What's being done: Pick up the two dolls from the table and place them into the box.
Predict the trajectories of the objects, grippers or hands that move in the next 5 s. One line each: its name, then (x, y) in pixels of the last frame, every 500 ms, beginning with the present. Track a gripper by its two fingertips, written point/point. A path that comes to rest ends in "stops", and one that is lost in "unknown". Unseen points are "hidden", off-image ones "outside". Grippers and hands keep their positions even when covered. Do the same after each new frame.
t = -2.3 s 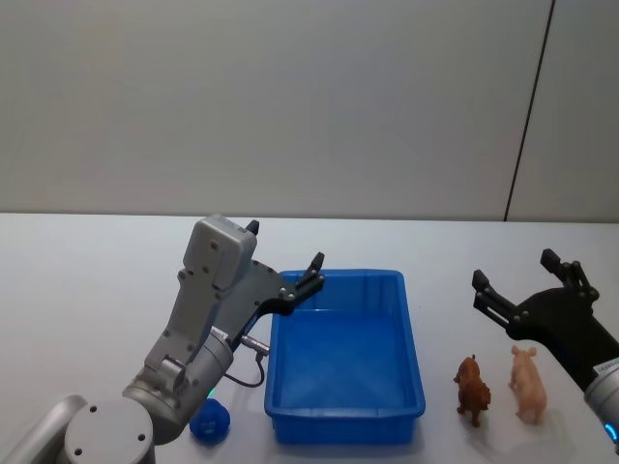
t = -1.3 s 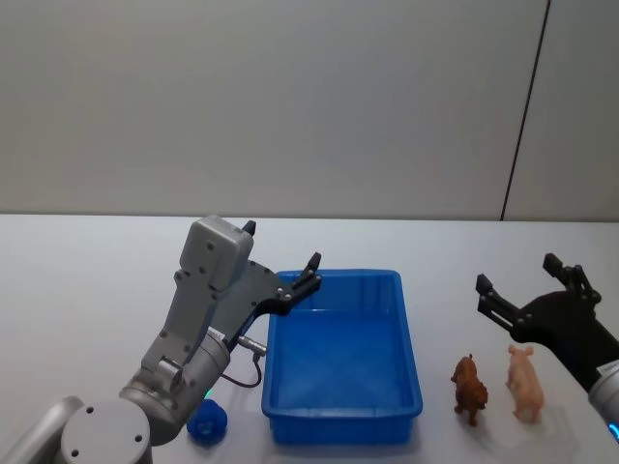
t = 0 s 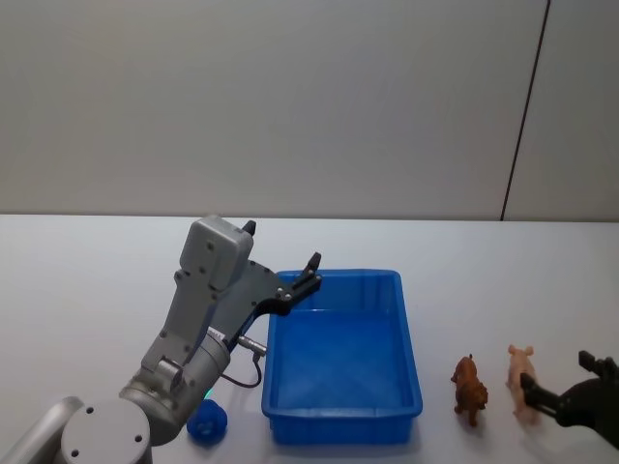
pink toy pig: (526, 385) (526, 385) (526, 382) (525, 371) (524, 360) (484, 323) (442, 298) (384, 332) (327, 390) stops
robot's right gripper: (522, 381)/(577, 359) (511, 398)/(563, 377) (505, 401)/(552, 385) (507, 401)/(531, 393) (510, 382)/(530, 375) (492, 331)/(512, 321) (434, 325)/(452, 313) (388, 352)/(408, 337) (368, 357)/(407, 327) (407, 354)/(454, 323) (443, 378)/(491, 350)

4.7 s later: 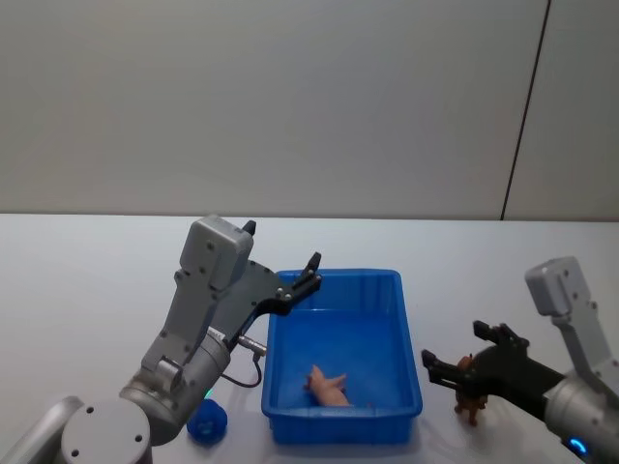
brown toy lion: (471, 390) (471, 390) (471, 390) (467, 370) (463, 351) (429, 318) (389, 360) (366, 386) (359, 392) stops
robot's left gripper: (250, 224)/(312, 254) (250, 224)/(312, 254) (250, 224)/(312, 254) (250, 224)/(312, 254) (250, 224)/(312, 254) (250, 224)/(312, 254) (250, 224)/(312, 254) (250, 224)/(312, 254) (250, 224)/(312, 254) (250, 224)/(312, 255) (216, 245)/(280, 273)
robot's right gripper: (425, 361)/(473, 331) (448, 390)/(496, 363) (447, 415)/(492, 390) (455, 399)/(479, 386) (455, 374)/(476, 363) (423, 334)/(444, 320) (382, 336)/(404, 319) (364, 350)/(405, 318) (402, 346)/(447, 312) (442, 352)/(488, 319) (455, 354)/(502, 322)

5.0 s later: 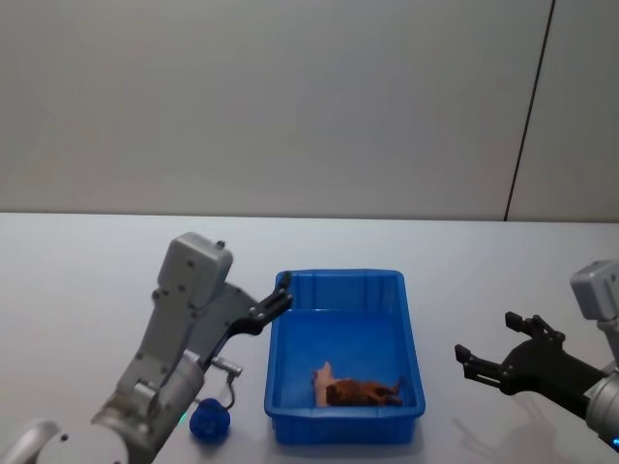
round blue toy: (208, 421) (208, 421) (208, 421) (208, 421) (208, 421) (208, 421) (208, 416) (215, 367) (253, 305) (278, 321) (294, 351)
robot's left gripper: (216, 245)/(280, 273) (161, 308)/(226, 334) (146, 358)/(206, 385) (158, 373)/(214, 401) (175, 388)/(228, 416) (189, 396)/(229, 418) (198, 400)/(222, 414) (204, 358)/(224, 370) (242, 287)/(257, 298) (280, 253)/(313, 277) (261, 239)/(314, 278)

